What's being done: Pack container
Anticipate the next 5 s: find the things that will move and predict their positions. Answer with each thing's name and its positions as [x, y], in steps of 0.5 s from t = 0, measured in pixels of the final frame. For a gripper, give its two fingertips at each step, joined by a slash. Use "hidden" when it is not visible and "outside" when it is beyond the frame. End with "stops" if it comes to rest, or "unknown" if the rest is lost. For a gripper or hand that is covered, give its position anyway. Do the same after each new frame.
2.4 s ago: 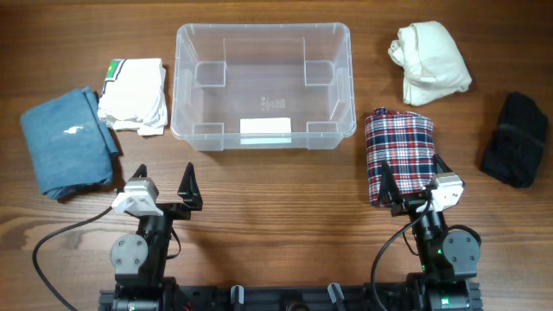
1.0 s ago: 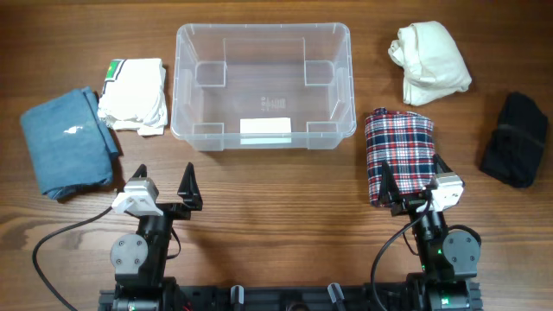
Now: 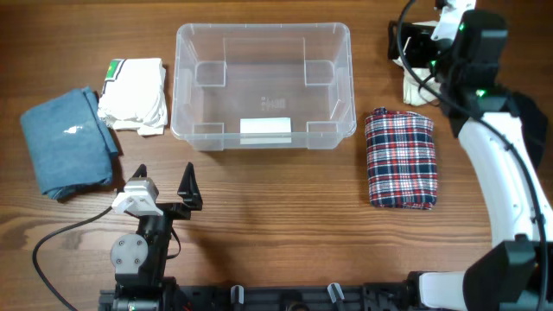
cream folded cloth: [429, 63] [429, 63] [429, 63] [429, 63] [424, 63] [432, 43] [395, 20] [282, 49] [240, 67] [234, 75] [231, 82]
robot's right gripper: [391, 24]/[436, 26] [474, 34]/[516, 38] [453, 41]/[484, 45] [444, 61]/[469, 64] [443, 62]/[445, 62] [449, 45]/[452, 46] outside [297, 35]/[301, 36] [262, 63]/[266, 64] [246, 74]/[250, 76] [234, 73]/[265, 85]

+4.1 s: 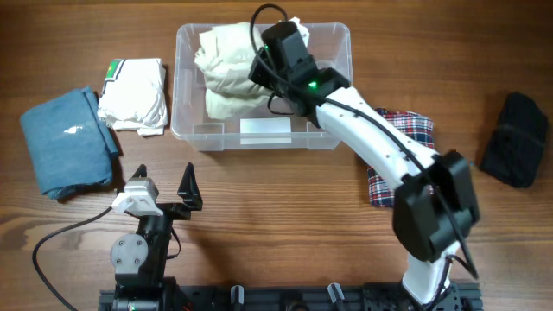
cream folded cloth: [236, 70] [233, 77] [230, 83] [227, 85] stops
red plaid folded cloth: [401, 159] [401, 159] [401, 159] [401, 159] [401, 159] [401, 159] [401, 159] [401, 159] [403, 126] [405, 85] [380, 38]
robot's right gripper: [257, 62]/[260, 64] [247, 77]/[250, 78] [232, 75]/[267, 84] [222, 96]/[255, 95] [238, 75]/[274, 74] [381, 68]/[433, 69] [406, 132]/[449, 145] [392, 145]/[430, 154] [404, 145]/[414, 148] [421, 106]/[431, 109] [390, 19]/[403, 21]

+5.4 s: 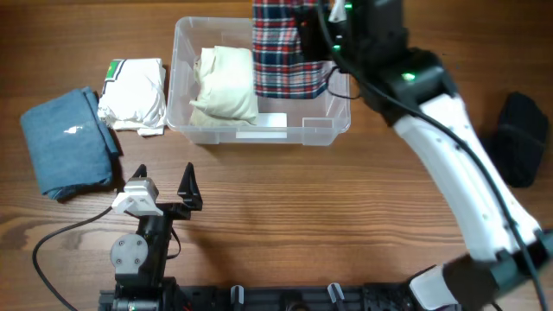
red plaid folded cloth: [289, 39] [287, 64] [288, 74] [288, 83] stops
black rolled garment: [515, 140] [515, 140] [515, 140] [515, 140] [515, 140] [515, 140] [515, 140] [514, 139] [508, 106] [420, 44] [317, 26]
robot's right gripper: [298, 19]/[311, 20] [289, 52]/[300, 54] [288, 62]/[302, 66] [288, 61]/[301, 62] [342, 32]/[344, 32] [527, 96]/[544, 110] [505, 148]/[533, 160] [505, 146]/[523, 152] [509, 130]/[510, 131] [449, 45]/[450, 46] [305, 34]/[306, 34]

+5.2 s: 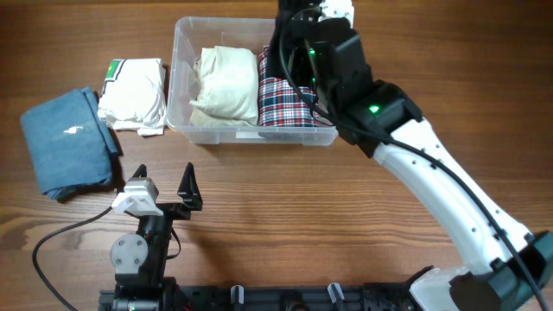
black rolled garment: [292, 30] [318, 49] [314, 55] [308, 64] stops
robot's left gripper: [146, 166]/[189, 164] [146, 166]/[189, 164] [146, 166]/[189, 164] [146, 166]/[189, 164] [145, 166]/[189, 164] [146, 166]/[189, 164] [145, 166]/[189, 164] [146, 166]/[189, 164] [146, 170]/[189, 167] [156, 160]/[198, 150] [105, 169]/[143, 139]
robot's right gripper: [305, 43]/[307, 43] [318, 70]/[320, 70] [311, 75]/[313, 75] [296, 84]/[328, 84] [298, 36]/[302, 35] [299, 55]/[299, 55] [326, 2]/[351, 3] [463, 35]/[504, 65] [471, 50]/[508, 82] stops

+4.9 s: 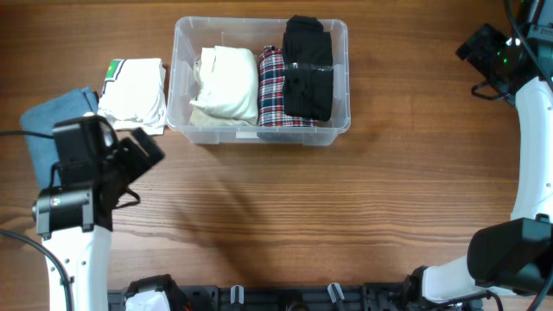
folded blue jeans: [69, 143] [69, 143] [68, 145] [66, 148] [76, 140] [135, 87] [186, 47] [207, 59] [214, 69] [227, 78] [231, 81]
robot's left gripper: [118, 170]/[156, 142] [85, 163]/[122, 139] [78, 157]/[117, 139] [96, 155]/[98, 155] [79, 150]/[80, 149] [90, 103]/[91, 102] [192, 54]/[193, 54] [205, 71]/[206, 71] [190, 67]/[216, 64] [232, 80]/[232, 80] [253, 107]/[253, 107]

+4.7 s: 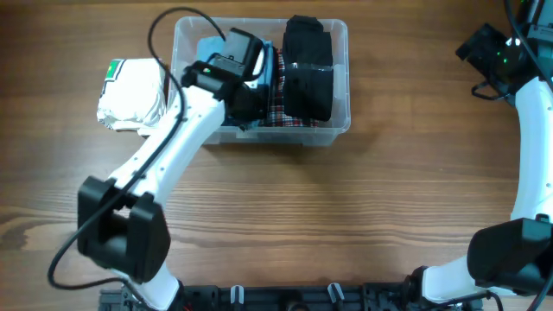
white folded shirt with green label: [133, 96] [133, 96] [133, 96] [133, 96] [133, 96] [133, 96] [133, 96] [133, 96] [143, 94] [171, 84] [202, 67]
robot's left gripper: [257, 107]/[257, 107] [246, 103]/[246, 103] [240, 117]/[240, 117] [248, 123]/[248, 123] [222, 78]/[240, 77] [100, 77]/[141, 66] [100, 89]/[136, 77] [92, 100]/[116, 84] [125, 91]/[134, 85] [136, 73]/[136, 73] [126, 24]/[126, 24]

